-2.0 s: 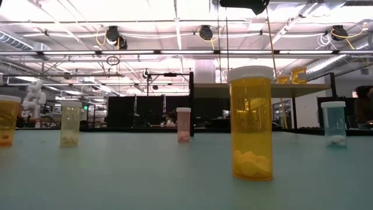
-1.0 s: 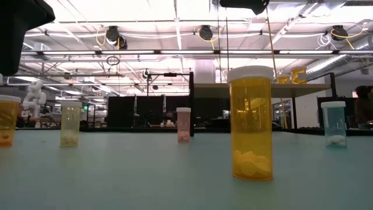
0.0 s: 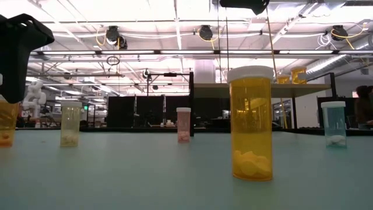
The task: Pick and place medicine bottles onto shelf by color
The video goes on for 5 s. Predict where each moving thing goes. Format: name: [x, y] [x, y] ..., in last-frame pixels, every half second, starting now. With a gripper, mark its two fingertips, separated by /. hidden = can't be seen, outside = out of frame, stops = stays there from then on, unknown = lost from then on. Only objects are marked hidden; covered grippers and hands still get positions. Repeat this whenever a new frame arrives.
large amber pill bottle: hidden hidden hidden [40, 32] [121, 22] [159, 9] [181, 1] hidden hidden hidden hidden
robot's left gripper: [14, 102]/outside outside outside [66, 19]/outside [136, 28]/[112, 15] outside outside outside outside outside outside
robot's right gripper: outside/[221, 4] outside/[221, 4] outside/[221, 4] outside outside outside/[199, 5] outside/[187, 12] outside/[185, 6] outside/[184, 4] outside/[184, 5] outside/[185, 7]

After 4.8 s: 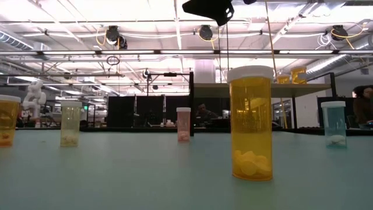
large amber pill bottle: hidden hidden hidden hidden [57, 133] [65, 132] [74, 132] [85, 131] stops
robot's left gripper: outside outside outside outside outside [89, 64]/[50, 54] [71, 92]/[15, 79] [78, 109]/[35, 107] [86, 120]/[56, 124] [87, 120]/[56, 123] [90, 124]/[62, 128]
robot's right gripper: outside/[184, 8] outside/[185, 6] outside/[186, 1] outside outside/[211, 8] outside/[220, 2] stops

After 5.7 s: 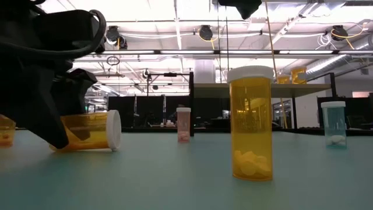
large amber pill bottle: [85, 132] hidden hidden hidden hidden hidden hidden hidden hidden [218, 32] [219, 23]
robot's left gripper: [85, 143]/[63, 150] [127, 77]/[106, 74] outside outside outside outside outside outside outside [193, 9]/outside [204, 24]/[208, 5]
robot's right gripper: outside/[219, 1] outside/[219, 1] outside outside outside outside outside outside outside [210, 26]/[210, 40] [212, 16]/[209, 32]

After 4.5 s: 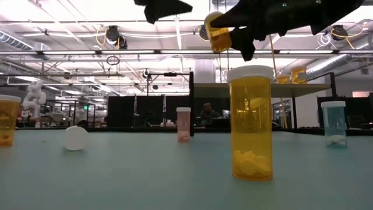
large amber pill bottle: [218, 32] [219, 23] [221, 11] [220, 10] [220, 10] [219, 12] [217, 19] [217, 20] [217, 22] [217, 22] [221, 19]
robot's left gripper: [193, 9]/outside [204, 24]/[208, 5] [206, 31]/[212, 11] [222, 31]/[231, 12] [224, 25]/[229, 14] [223, 26]/[228, 17] [220, 35]/[226, 27] [220, 37]/[225, 29] [220, 39]/[225, 32] [220, 40]/[225, 33] [212, 42]/[219, 31]
robot's right gripper: [210, 26]/[210, 40] [212, 16]/[209, 32] [214, 1]/[210, 17] outside/[210, 13] outside/[210, 14] [225, 15]/[225, 32] [240, 3]/[243, 18] outside/[218, 3] [220, 9]/[216, 19] [221, 11]/[216, 23] [227, 14]/[222, 24]

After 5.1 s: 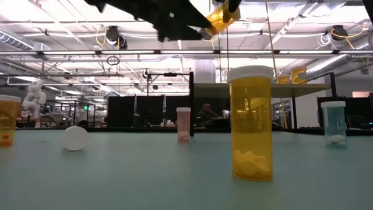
large amber pill bottle: [221, 19] [221, 12] [226, 17] [216, 25] [208, 29] [203, 27] hidden hidden hidden hidden hidden
robot's left gripper: [202, 36]/[209, 24] [168, 35]/[173, 23] [180, 8]/outside [198, 19]/[200, 7] [199, 33]/[203, 22] [198, 36]/[201, 30] [196, 32]/[199, 27] [196, 8]/outside outside outside outside
robot's right gripper: [231, 15]/[226, 25] [230, 10]/[228, 20] [235, 14]/[233, 23] [222, 27]/[218, 34] [217, 28]/[213, 35] [212, 27]/[208, 34] [206, 7]/[203, 17] outside outside outside outside

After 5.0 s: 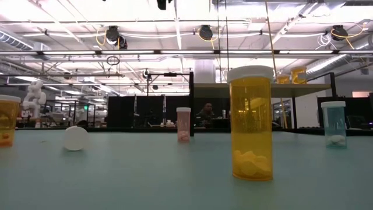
large amber pill bottle: hidden [181, 130] [189, 130] [194, 130] [194, 130] [194, 130] [197, 117] [202, 95] [206, 74] [215, 46] [225, 13]
pink pill bottle: [184, 125] [154, 131] [141, 134] stops
robot's left gripper: outside [192, 2]/outside [161, 27]/[158, 13] [159, 69]/[149, 65] [160, 67]/[151, 63] [166, 56]/[156, 50] [166, 63]/[156, 59] [164, 67]/[155, 63] [165, 64]/[156, 59] [179, 35]/[171, 27] [200, 10]/outside
robot's right gripper: outside outside [225, 8]/[223, 17] [219, 46]/[216, 52] [213, 55]/[205, 66] [207, 94]/[200, 101] [210, 125]/[195, 127] [205, 129]/[192, 128] [206, 95]/[197, 99] [214, 26]/[206, 37] outside/[220, 1]

